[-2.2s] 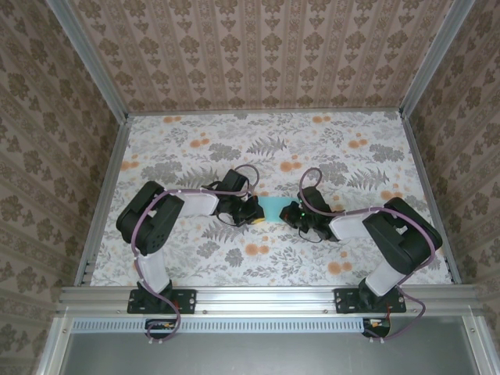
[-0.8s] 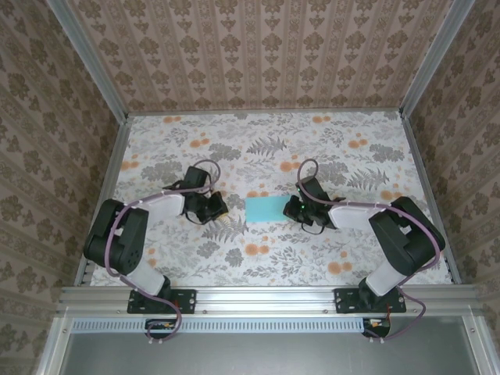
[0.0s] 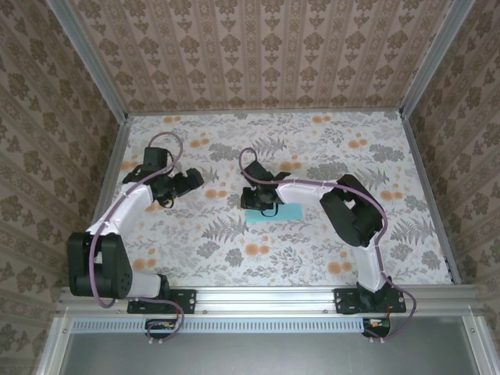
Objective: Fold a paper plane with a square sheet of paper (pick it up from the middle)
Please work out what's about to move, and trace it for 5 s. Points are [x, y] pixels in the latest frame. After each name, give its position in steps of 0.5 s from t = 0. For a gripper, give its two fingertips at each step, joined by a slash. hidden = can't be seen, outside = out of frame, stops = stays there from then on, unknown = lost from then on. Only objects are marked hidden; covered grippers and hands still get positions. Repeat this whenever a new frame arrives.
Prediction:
turquoise folded paper: [273, 209] [272, 214] [270, 214] [266, 213] stops
robot's left gripper: [175, 195]/[198, 182] [175, 194]/[196, 180] [193, 196]/[213, 184] [213, 204]/[232, 194] [233, 223]/[249, 212] [238, 225]/[254, 215] [240, 230]/[256, 220] [241, 230]/[258, 220] [242, 231]/[260, 222] [246, 229]/[262, 220] [257, 220]/[268, 214]
robot's right gripper: [245, 205]/[250, 205] [253, 231]/[260, 230] [283, 209]/[295, 213] [272, 199]/[282, 201] [262, 202]/[272, 204] [267, 204]/[277, 207] stops

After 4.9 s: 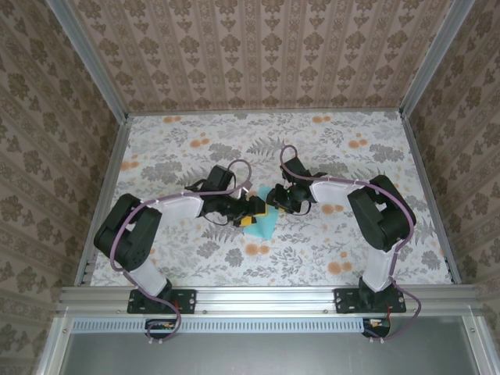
robot's left gripper: [256, 221]/[267, 214] [262, 221]/[269, 217] [263, 221]/[268, 217] [264, 220]/[267, 218] [264, 220]/[267, 218] [266, 219]/[269, 217] [267, 219]/[269, 217] stops
robot's right gripper: [269, 204]/[276, 208] [270, 204]/[279, 208] [275, 213]/[283, 217] [270, 219]/[276, 222] [270, 219]/[272, 220] stops

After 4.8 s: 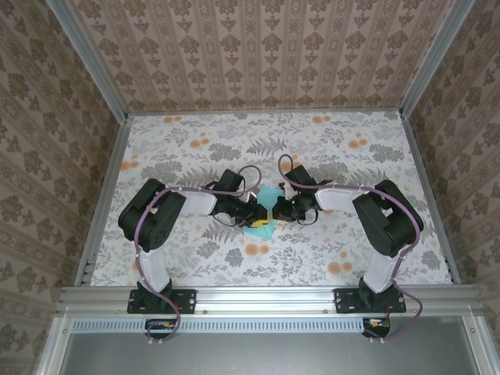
robot's left gripper: [266, 223]/[269, 221] [266, 223]/[268, 222] [265, 224]/[267, 222] [264, 224]/[266, 223] [263, 224]/[265, 223] [263, 224]/[265, 223] [262, 220]/[264, 219] [262, 216]/[264, 215] [256, 213]/[259, 212] [250, 206]/[254, 204] [249, 201]/[252, 200]

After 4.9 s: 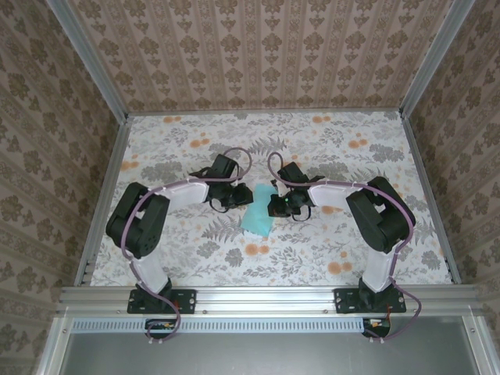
robot's left gripper: [247, 202]/[251, 201] [255, 211]/[256, 210] stops
robot's right gripper: [270, 215]/[271, 215] [270, 214]/[271, 214] [269, 213]/[270, 213] [260, 229]/[260, 229] [257, 224]/[258, 224] [259, 226]/[260, 226] [265, 233]/[265, 233] [263, 228]/[263, 228] [261, 223]/[261, 224] [267, 231]/[267, 231] [277, 221]/[282, 222]

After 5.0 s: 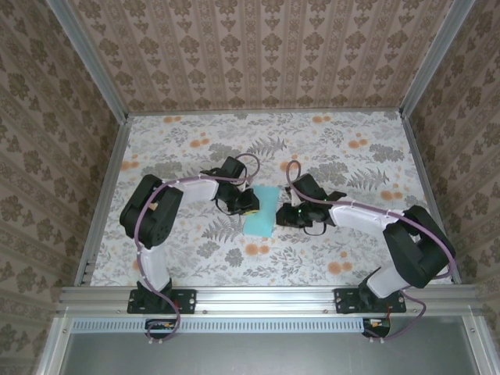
turquoise folded paper: [261, 210] [261, 210] [261, 210] [261, 210] [261, 210] [261, 209] [262, 208] [257, 202] [231, 182] [210, 179] [226, 190]
robot's left gripper: [254, 211]/[257, 210] [244, 205]/[253, 200] [245, 209]/[253, 204] [245, 209]/[253, 204] [247, 208]/[255, 203] [248, 211]/[256, 207] [256, 208]/[259, 206] [255, 202]/[255, 202] [236, 179]/[236, 179] [222, 184]/[222, 184] [238, 197]/[240, 198]
robot's right gripper: [277, 222]/[281, 222] [271, 210]/[279, 212] [264, 208]/[273, 211] [263, 209]/[274, 213] [268, 210]/[269, 210] [273, 209]/[273, 210] [274, 208]/[276, 209] [284, 190]/[300, 196] [305, 187]/[327, 195] [317, 191]/[341, 202] [326, 194]/[350, 206]

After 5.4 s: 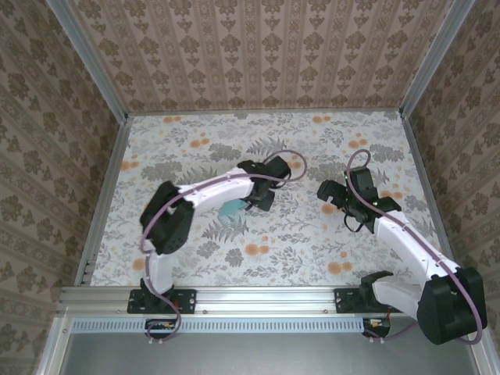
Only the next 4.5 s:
turquoise folded paper: [237, 195] [240, 198] [240, 198] [255, 204] [265, 208] stops
robot's left gripper: [250, 197]/[262, 203] [209, 189]/[226, 184] [189, 207]/[203, 196] [198, 207]/[211, 198] [235, 206]/[238, 204] [251, 216]/[252, 216] [249, 225]/[249, 225] [249, 226]/[249, 226] [249, 226]/[249, 226] [256, 206]/[256, 206]
robot's right gripper: [324, 191]/[348, 203] [285, 186]/[305, 193] [225, 194]/[243, 196] [234, 206]/[251, 204] [255, 201]/[261, 202] [256, 208]/[258, 209] [256, 215]/[258, 216] [275, 204]/[278, 205] [280, 208]/[288, 213] [278, 216]/[287, 221]

